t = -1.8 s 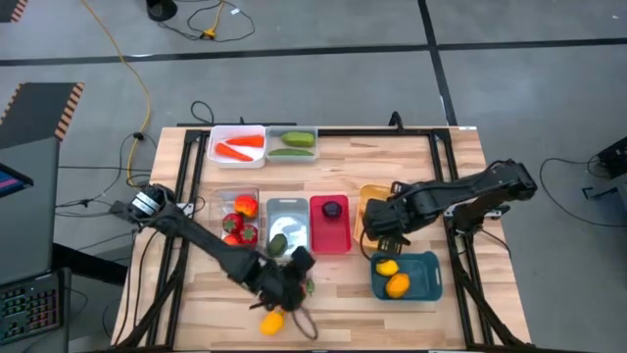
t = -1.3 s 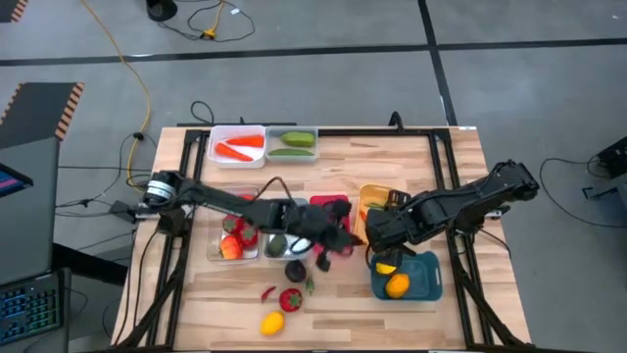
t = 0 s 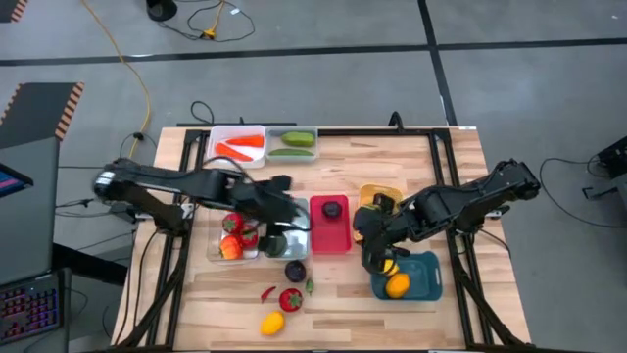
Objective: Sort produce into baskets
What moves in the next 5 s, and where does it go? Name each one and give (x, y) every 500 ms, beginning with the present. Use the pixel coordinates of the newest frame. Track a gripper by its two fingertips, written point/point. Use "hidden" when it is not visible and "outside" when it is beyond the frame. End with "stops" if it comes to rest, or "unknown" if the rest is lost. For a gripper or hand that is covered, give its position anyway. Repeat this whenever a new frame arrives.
yellow mango: (272, 323) (272, 323) (272, 323) (272, 323) (272, 323) (272, 323) (272, 323) (272, 323) (273, 322) (272, 320) (269, 310)
robot's left gripper: (301, 217)/(299, 227) (262, 234)/(260, 245) (257, 245)/(257, 255) (259, 235)/(260, 254) (254, 268)/(253, 296) (265, 315)/(268, 341) (267, 302)/(278, 324) (264, 312)/(275, 334) (267, 313)/(278, 334) (271, 318)/(277, 331) (268, 309)/(272, 324)
robot's right gripper: (357, 243)/(360, 231) (337, 255)/(339, 242) stops

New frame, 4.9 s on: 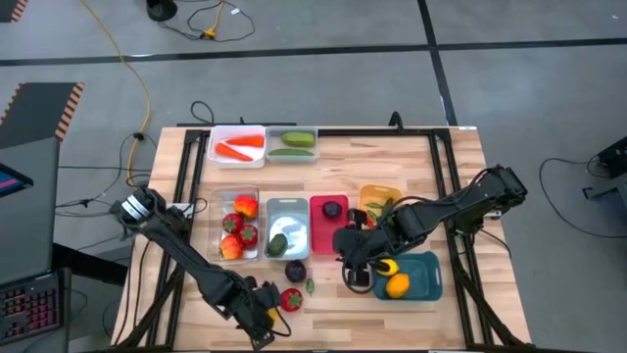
yellow mango: (268, 317) (273, 281) (279, 263) (286, 249) (293, 247) (300, 252) (301, 252) (301, 252) (302, 252) (303, 253) (326, 249)
robot's left gripper: (264, 313)/(269, 327) (276, 275)/(280, 292) (281, 257)/(285, 274) (288, 232)/(292, 248) (295, 239)/(297, 257) (303, 241)/(304, 259) (304, 239)/(306, 257) (306, 242)/(306, 260) (306, 242)/(306, 260) (307, 235)/(308, 259) (300, 241)/(298, 265)
robot's right gripper: (336, 259)/(337, 246) (332, 257)/(334, 242) (324, 253)/(329, 233) (318, 253)/(322, 232) (304, 263)/(302, 239) (303, 262)/(302, 239) (303, 259)/(302, 241) (304, 259)/(303, 242) (305, 259)/(304, 242) (304, 259)/(303, 242) (315, 257)/(314, 241)

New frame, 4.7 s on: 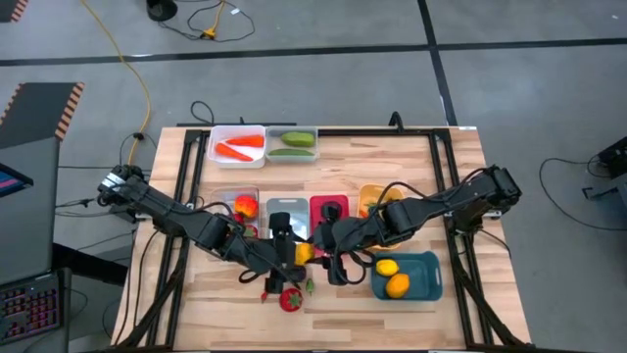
yellow mango: (304, 253) (340, 247) hidden hidden hidden hidden hidden hidden hidden hidden hidden
orange mango: (397, 285) (397, 285) (397, 285) hidden hidden (409, 286) stops
robot's left gripper: (306, 242)/(305, 266) (297, 241)/(295, 264) (296, 241)/(294, 264) (296, 243)/(293, 267) (295, 249)/(291, 272) (298, 279)/(291, 303) (297, 291)/(291, 313) stops
robot's right gripper: (305, 259)/(304, 242) (336, 256)/(337, 240) (385, 275)/(388, 259) (392, 282)/(394, 265) (391, 284)/(395, 263) (390, 287)/(394, 261) (383, 292)/(387, 265) (380, 294)/(384, 267) (377, 296)/(381, 269) stops

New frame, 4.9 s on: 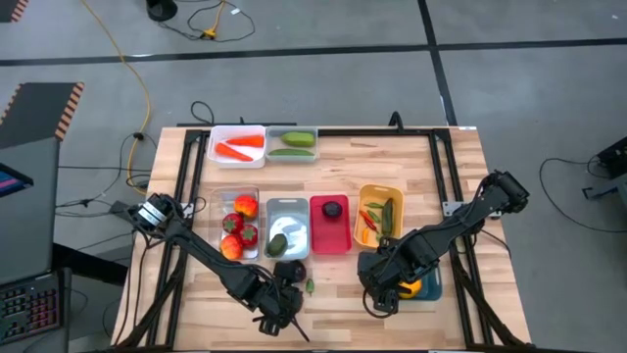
robot's left gripper: (294, 292)/(290, 310) (294, 293)/(290, 309) (292, 290)/(287, 307) (264, 252)/(260, 268) (261, 244)/(257, 260) (258, 240)/(256, 257) (240, 233)/(240, 249) (240, 230)/(240, 246) (239, 229)/(239, 250) (238, 224)/(238, 250) (240, 217)/(244, 246)
robot's right gripper: (375, 297)/(378, 271) (375, 297)/(378, 271) (375, 297)/(378, 271) (375, 297)/(378, 271) (375, 297)/(378, 271) (375, 297)/(378, 271) (375, 297)/(378, 271) (374, 298)/(377, 271) (374, 298)/(377, 271) (367, 293)/(371, 267) (343, 312)/(342, 283)

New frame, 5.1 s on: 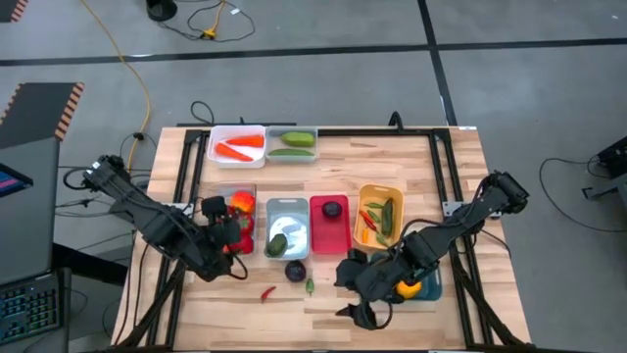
robot's left gripper: (239, 219)/(242, 247) (248, 237)/(245, 266) (250, 241)/(246, 270) (251, 241)/(246, 270) (252, 242)/(248, 272) (252, 242)/(248, 272) (252, 243)/(248, 272) (252, 243)/(248, 272) (252, 243)/(248, 272) (259, 253)/(255, 283) (258, 277)/(261, 301)
robot's right gripper: (338, 315)/(336, 286) (313, 309)/(321, 286) (305, 305)/(314, 286) (303, 299)/(313, 280) (307, 295)/(315, 279) (309, 290)/(312, 284) (315, 294)/(317, 287) (357, 252)/(360, 245) (373, 229)/(378, 220) (369, 225)/(378, 210) (364, 230)/(373, 215)

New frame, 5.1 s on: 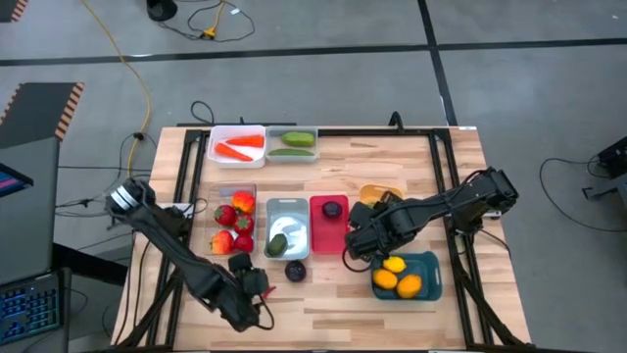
red chili: (267, 293) (267, 293) hidden hidden hidden hidden hidden (375, 231) (376, 242) stops
robot's left gripper: (259, 279)/(262, 302) (262, 282)/(269, 298) (265, 288)/(271, 301) (267, 291)/(270, 298) (272, 296)/(272, 298) (296, 285)/(296, 287) (346, 253)/(346, 255) (377, 228)/(377, 230) (378, 218)/(379, 231) (370, 213)/(368, 227) (357, 217)/(353, 233)
robot's right gripper: (364, 230)/(373, 215) (358, 232)/(368, 217) (357, 233)/(366, 217) (358, 233)/(366, 217) (361, 234)/(368, 218) (381, 226)/(387, 208) (401, 211)/(407, 191) (397, 218)/(405, 199) (396, 210)/(404, 192) (410, 192)/(415, 179) (398, 200)/(398, 199)

